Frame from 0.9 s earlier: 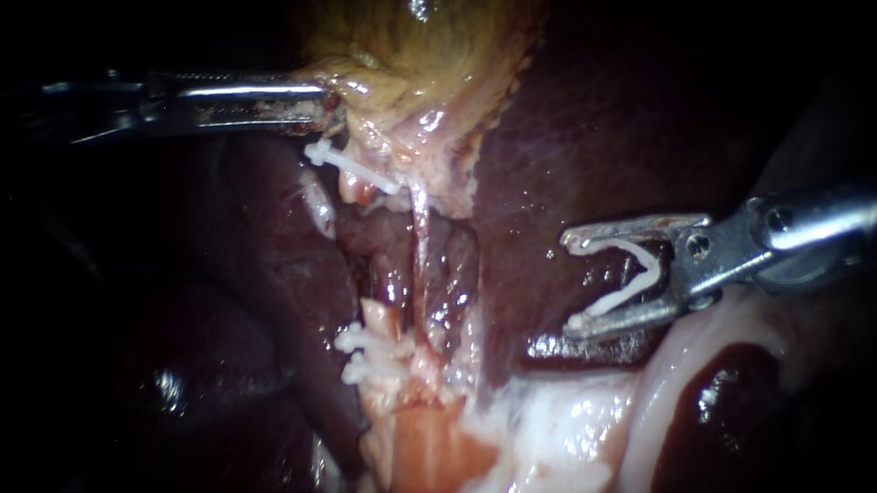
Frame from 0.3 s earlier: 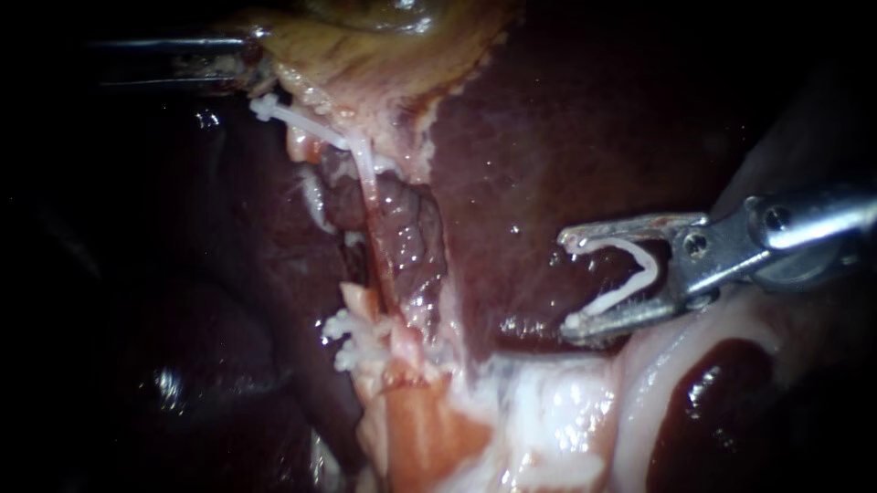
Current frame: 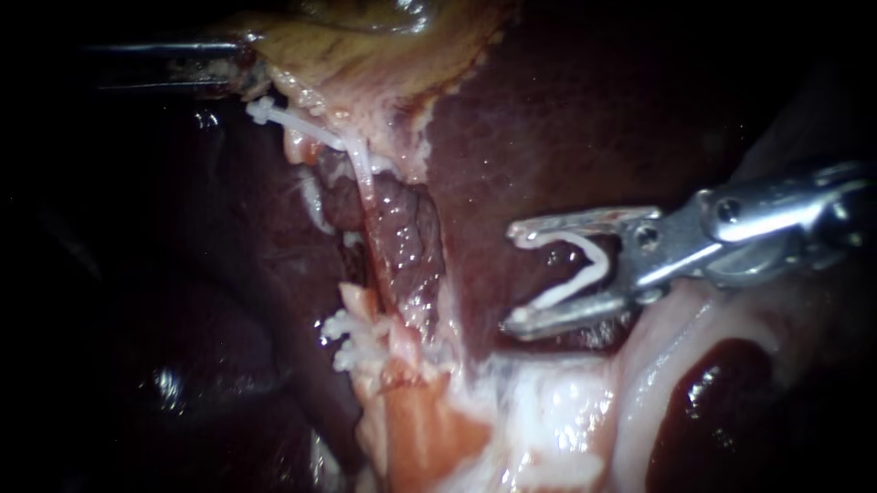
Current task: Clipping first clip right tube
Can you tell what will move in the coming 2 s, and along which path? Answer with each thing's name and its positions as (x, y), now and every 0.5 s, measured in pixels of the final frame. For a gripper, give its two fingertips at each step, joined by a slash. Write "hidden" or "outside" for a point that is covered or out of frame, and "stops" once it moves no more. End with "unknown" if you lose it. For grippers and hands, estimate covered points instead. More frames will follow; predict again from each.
white surgical clip: (566, 271) (457, 299) (403, 345) (398, 368) (397, 365)
right gripper: (510, 233)/(503, 326) (404, 267)/(399, 352) (342, 315)/(349, 403) (332, 350)/(346, 425) (333, 366)/(341, 404)

